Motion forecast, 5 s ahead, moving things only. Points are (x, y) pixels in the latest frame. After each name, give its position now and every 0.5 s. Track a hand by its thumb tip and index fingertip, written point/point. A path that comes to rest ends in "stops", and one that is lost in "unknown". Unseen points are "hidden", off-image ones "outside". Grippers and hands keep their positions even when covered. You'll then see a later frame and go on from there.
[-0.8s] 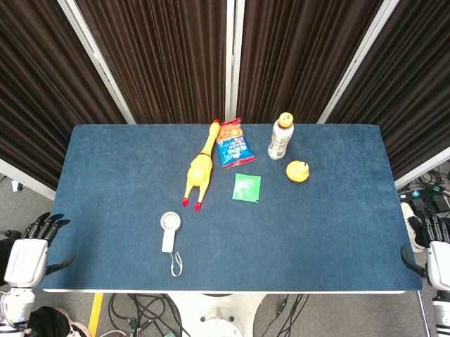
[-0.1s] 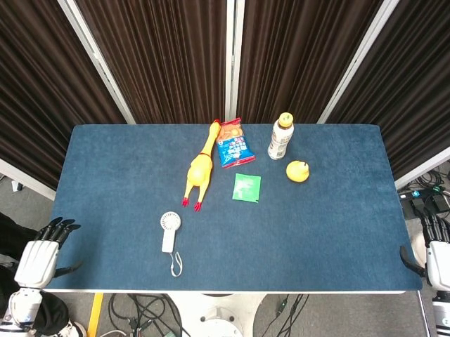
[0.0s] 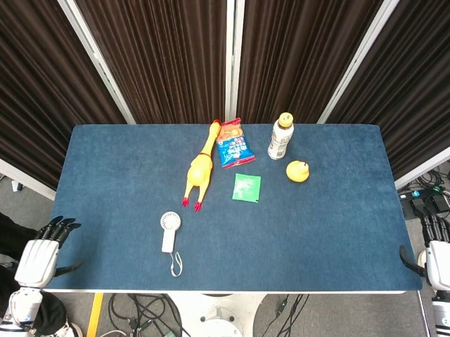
left robot hand: (82, 262)/(81, 225) (95, 256)/(100, 226) (120, 257)/(130, 232) (144, 257)/(158, 236) (157, 254)/(170, 234) (159, 252)/(172, 232) (158, 251)/(170, 232) (157, 251)/(170, 232) (159, 252)/(170, 232) (158, 252)/(171, 231) (139, 234)/(148, 212)

